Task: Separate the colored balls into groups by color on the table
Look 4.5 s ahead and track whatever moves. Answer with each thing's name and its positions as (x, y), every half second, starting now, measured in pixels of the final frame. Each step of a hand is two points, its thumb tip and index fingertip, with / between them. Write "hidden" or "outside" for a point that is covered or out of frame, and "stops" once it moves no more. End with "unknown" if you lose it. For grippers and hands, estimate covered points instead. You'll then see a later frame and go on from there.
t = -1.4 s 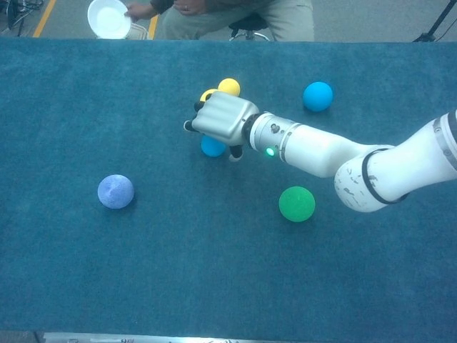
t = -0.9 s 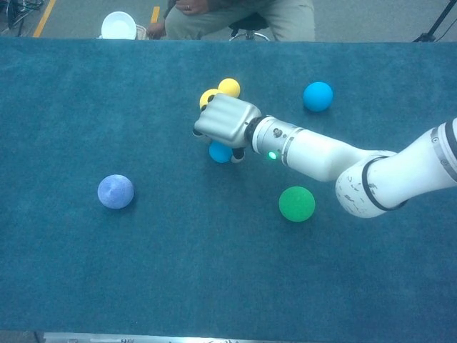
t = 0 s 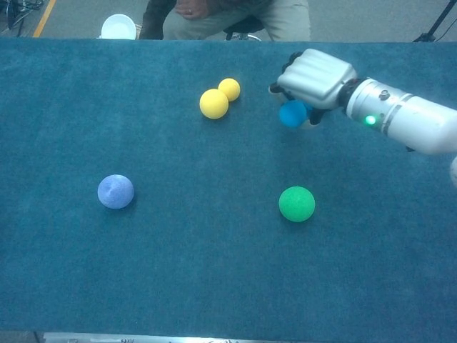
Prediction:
small blue ball: (293, 114) (333, 116) (348, 120) (344, 122) (334, 119) (328, 118) stops
robot hand: (303, 126)/(283, 101) (343, 128)/(322, 104) (357, 132)/(335, 108) (361, 134)/(337, 107) (364, 133)/(338, 102) (402, 120)/(379, 83) outside outside outside outside
human hand on the right: (179, 4)/(175, 9) (178, 4)/(175, 9) (176, 3)/(172, 9) (177, 3)/(173, 9) (180, 4)/(176, 10) (187, 6)/(184, 13) (197, 8)/(192, 17) (203, 8)/(197, 19) (208, 7)/(203, 20) (221, 10)/(216, 25)

